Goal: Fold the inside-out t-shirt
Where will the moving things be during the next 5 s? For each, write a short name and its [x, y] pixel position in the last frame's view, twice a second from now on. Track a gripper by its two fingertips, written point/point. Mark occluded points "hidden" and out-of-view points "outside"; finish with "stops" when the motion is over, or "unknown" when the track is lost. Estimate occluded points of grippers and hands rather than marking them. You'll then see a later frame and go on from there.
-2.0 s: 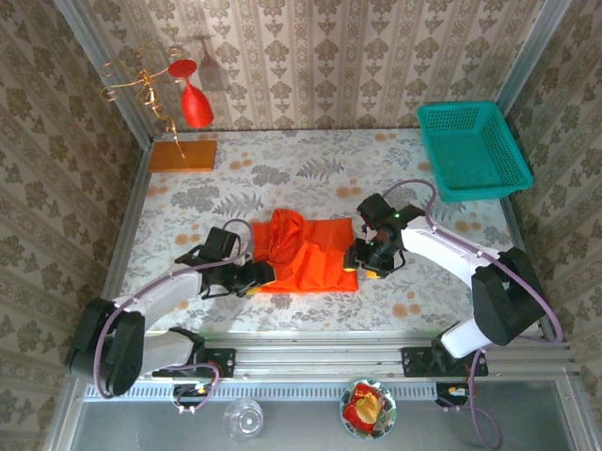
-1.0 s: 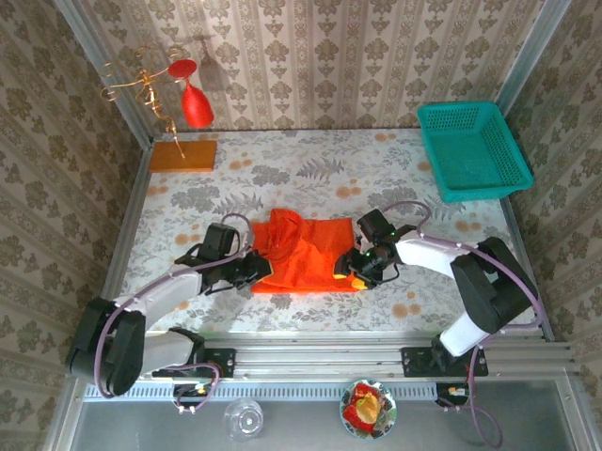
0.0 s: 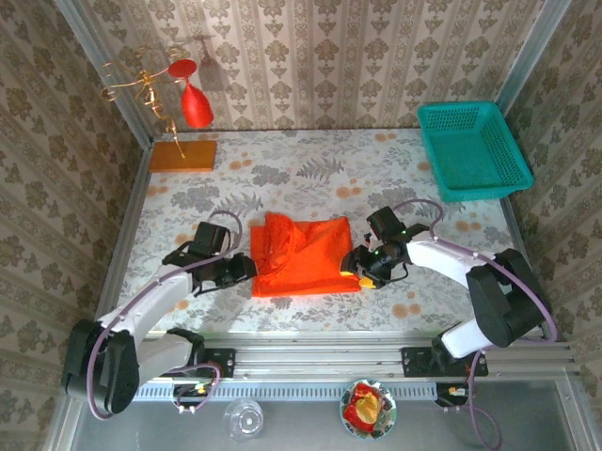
orange t-shirt: [303, 256] [303, 256] [303, 257] [303, 257] [302, 256] [301, 256] [296, 261] [294, 262] [292, 262] stops
robot's left gripper: [250, 275]/[255, 272] [267, 286]/[268, 285] [254, 235]/[264, 230] [259, 227]/[272, 221] [269, 222]/[277, 218] [263, 218]/[264, 217] [253, 236]/[254, 236] [254, 235]/[255, 234] [249, 232]/[251, 232] [240, 232]/[249, 230] [262, 241]/[268, 240]
robot's right gripper: [343, 274]/[360, 283] [337, 274]/[353, 283] [340, 244]/[355, 251] [341, 222]/[356, 227] [341, 227]/[351, 231] [344, 226]/[344, 226] [342, 225]/[351, 228] [280, 276]/[288, 270] [273, 284]/[274, 283] [270, 284]/[274, 281] [293, 231]/[299, 230]

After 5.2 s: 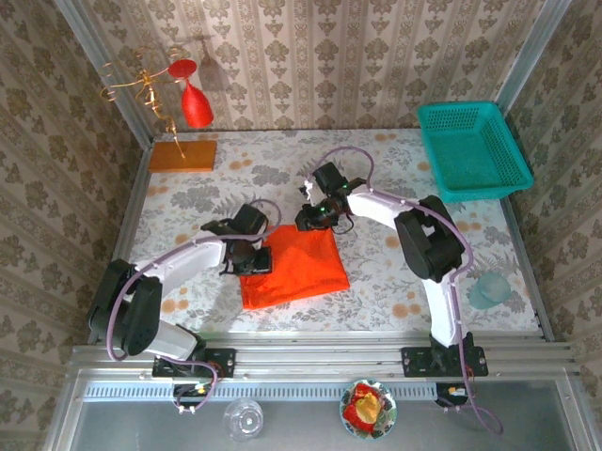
orange t-shirt: [289, 264] [292, 262] [293, 272] [293, 281] [294, 290] [301, 278] [309, 266] [314, 256] stops
robot's left gripper: [265, 270]/[268, 269] [256, 264]/[258, 264] [281, 224]/[282, 224] [284, 205]/[287, 205] [266, 229]/[268, 229] [282, 246]/[284, 246] [309, 264]/[311, 264] [287, 268]/[290, 268] [318, 268]/[319, 268] [318, 278]/[318, 278] [318, 278]/[318, 278]
robot's right gripper: [298, 229]/[303, 228] [319, 243]/[324, 244] [319, 292]/[328, 294] [305, 250]/[316, 252] [282, 253]/[290, 256] [319, 221]/[328, 225] [353, 208]/[365, 213] [356, 228]/[368, 232] [355, 226]/[360, 228] [343, 217]/[343, 217] [348, 222]/[349, 222]

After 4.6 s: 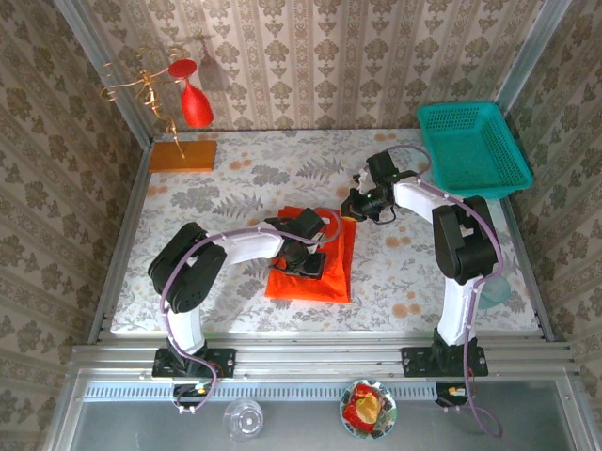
orange t-shirt: [312, 256] [312, 256] [312, 256] [312, 256] [312, 256] [312, 256] [312, 256] [312, 256] [315, 259] [309, 265] [303, 270]
robot's left gripper: [317, 278]/[318, 278] [318, 278]/[318, 278] [318, 278]/[318, 278] [318, 278]/[318, 278] [318, 278]/[318, 278] [318, 278]/[318, 278] [318, 278]/[318, 278] [318, 278]/[318, 278] [327, 283]/[329, 283] [282, 233]/[291, 231] [239, 240]/[250, 234]
robot's right gripper: [342, 216]/[342, 216] [348, 221]/[350, 222] [351, 216]/[361, 220] [347, 221]/[360, 224] [349, 221]/[359, 224] [349, 221]/[357, 223] [346, 220]/[352, 223] [348, 220]/[350, 221] [350, 222]/[351, 222] [336, 218]/[337, 218] [318, 226]/[318, 226]

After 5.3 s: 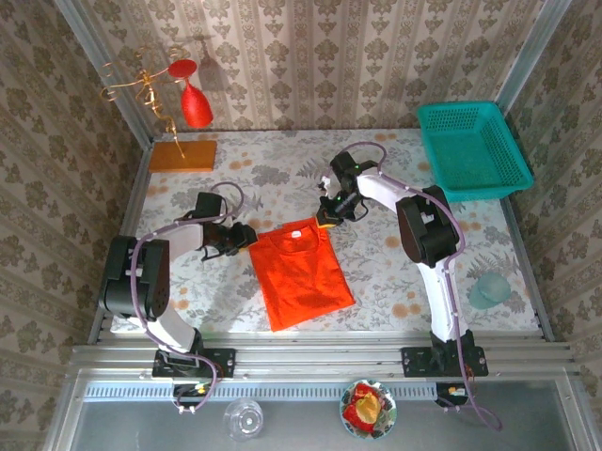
orange t-shirt: [299, 273] [301, 273] [299, 273] [297, 273] [296, 273] [296, 273] [296, 273] [296, 273] [296, 269] [295, 258] [302, 201]
robot's left gripper: [250, 245]/[256, 240] [266, 235]/[266, 235] [264, 237]/[266, 237] [253, 228]/[261, 226] [250, 239]/[263, 235] [253, 238]/[264, 233] [259, 237]/[267, 233] [258, 237]/[263, 234] [260, 234]/[261, 234] [261, 216]/[262, 215] [264, 149]/[265, 149]
robot's right gripper: [320, 227]/[320, 227] [320, 227]/[321, 227] [323, 230]/[323, 230] [323, 230]/[324, 230] [323, 230]/[324, 230] [323, 230]/[324, 230] [323, 231]/[324, 231] [323, 231]/[324, 231] [324, 231]/[324, 231] [331, 216]/[331, 216] [344, 152]/[344, 152]

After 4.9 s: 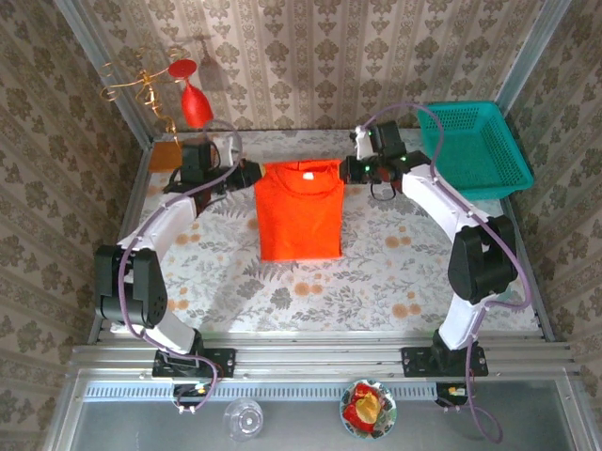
orange t-shirt: [300, 209] [308, 169] [308, 237] [307, 241] [309, 239] [311, 237] [309, 252] [307, 260] [307, 261] [310, 255] [312, 249]
robot's left gripper: [263, 171]/[264, 170] [270, 156]/[271, 156] [278, 228]/[279, 228] [273, 259]/[274, 259] [279, 217]/[280, 217] [289, 212]/[289, 212] [288, 252]/[288, 252] [285, 246]/[285, 246] [286, 233]/[286, 233] [297, 224]/[297, 224] [298, 228]/[298, 228]
robot's right gripper: [341, 172]/[342, 172] [346, 144]/[347, 144] [337, 233]/[338, 233] [344, 275]/[344, 274] [344, 228]/[345, 228] [345, 231]/[346, 231] [335, 261]/[336, 261] [335, 262]/[336, 262] [344, 248]/[344, 248] [345, 248]/[346, 249] [344, 236]/[345, 236]

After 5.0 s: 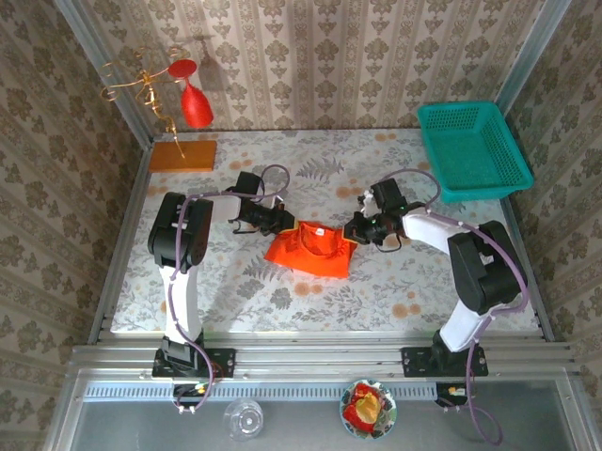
orange t-shirt: [312, 249] [313, 245] [311, 235] [311, 235] [319, 232] stops
robot's left gripper: [298, 228]/[298, 228] [296, 228]/[297, 228] [293, 204]/[294, 203] [296, 209]/[296, 209] [296, 210]/[296, 209] [282, 211]/[287, 209] [274, 206]/[280, 204] [288, 237]/[292, 237] [288, 237]/[291, 236] [296, 209]/[299, 208] [296, 216]/[301, 214]
robot's right gripper: [344, 236]/[345, 237] [352, 237]/[353, 237] [352, 237]/[353, 237] [354, 238]/[354, 238] [362, 233]/[362, 233] [359, 230]/[365, 233] [363, 216]/[373, 220] [308, 224]/[314, 227] [310, 220]/[317, 225] [327, 233]/[334, 238] [342, 244]/[350, 249]

